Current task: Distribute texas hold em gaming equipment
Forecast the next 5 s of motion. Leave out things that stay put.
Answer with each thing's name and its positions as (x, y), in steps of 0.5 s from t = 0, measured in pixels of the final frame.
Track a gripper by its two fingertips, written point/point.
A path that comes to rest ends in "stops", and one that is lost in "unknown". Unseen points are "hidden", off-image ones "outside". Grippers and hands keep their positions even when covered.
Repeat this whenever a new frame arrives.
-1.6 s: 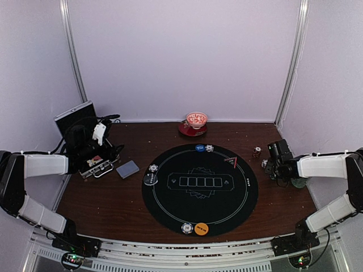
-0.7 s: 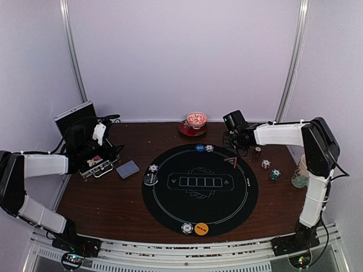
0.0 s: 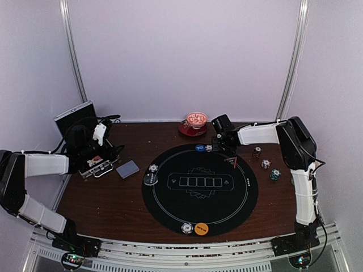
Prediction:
right gripper: (214, 152)/(214, 146) (214, 152)/(214, 146) (213, 152)/(214, 146) (213, 151)/(213, 143) (213, 147)/(213, 138) (233, 149)/(233, 138) (260, 171)/(263, 162) (263, 173)/(265, 164) (267, 175)/(268, 166) stops

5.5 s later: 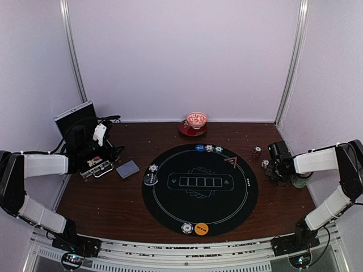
green poker chips: hidden hidden hidden hidden hidden (173, 218) (175, 225) stops
right gripper: (267, 176)/(269, 169) (267, 174)/(269, 167) (268, 172)/(270, 165) (238, 185)/(240, 178) (200, 204)/(201, 196) (170, 222)/(170, 213) (171, 229)/(172, 220) (172, 230)/(173, 220) (197, 212)/(198, 201) (224, 194)/(224, 180) (252, 178)/(254, 167)

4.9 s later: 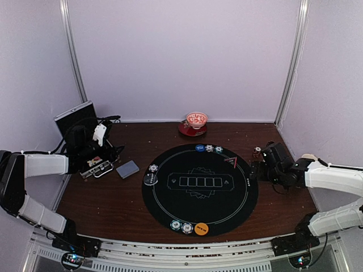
right gripper: (250, 179)/(251, 167) (261, 175)/(264, 166) (265, 176)/(268, 167) (266, 178)/(268, 169) (265, 179)/(268, 170) (266, 180)/(269, 171) (266, 179)/(268, 172) (265, 178)/(267, 171) (264, 177)/(266, 170) (262, 175)/(264, 168) (261, 173)/(263, 166)

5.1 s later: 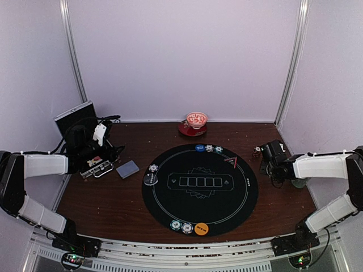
right gripper: (260, 173)/(262, 166) (215, 166)/(216, 159) (170, 158)/(170, 151) (156, 159)/(155, 151) (155, 162)/(154, 155) (155, 164)/(155, 157) (155, 165)/(154, 157) (155, 161)/(154, 152) (164, 144)/(162, 131) (225, 145)/(225, 134) (239, 147)/(241, 137)

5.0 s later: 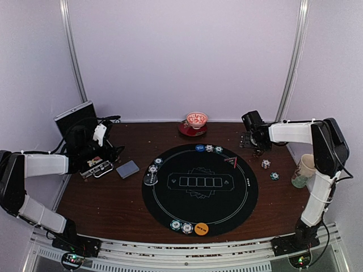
right gripper: (240, 147)/(242, 138) (247, 147)/(248, 138) (248, 149)/(250, 141) (249, 152)/(251, 145) (249, 152)/(251, 146) (249, 152)/(251, 146) (249, 152)/(251, 146) (248, 152)/(249, 146) (244, 152)/(246, 145) (240, 150)/(241, 144) (225, 152)/(224, 145)

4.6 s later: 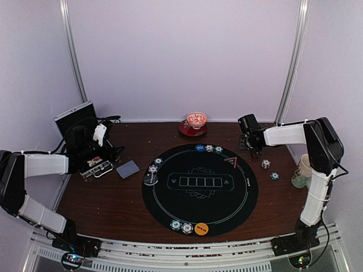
right gripper: (239, 150)/(240, 143) (222, 152)/(222, 146) (222, 154)/(221, 148) (222, 156)/(222, 150) (222, 158)/(221, 150) (224, 154)/(224, 145) (235, 146)/(235, 136) (246, 148)/(247, 139) (248, 149)/(249, 141) (249, 150)/(250, 142) (250, 152)/(251, 144)

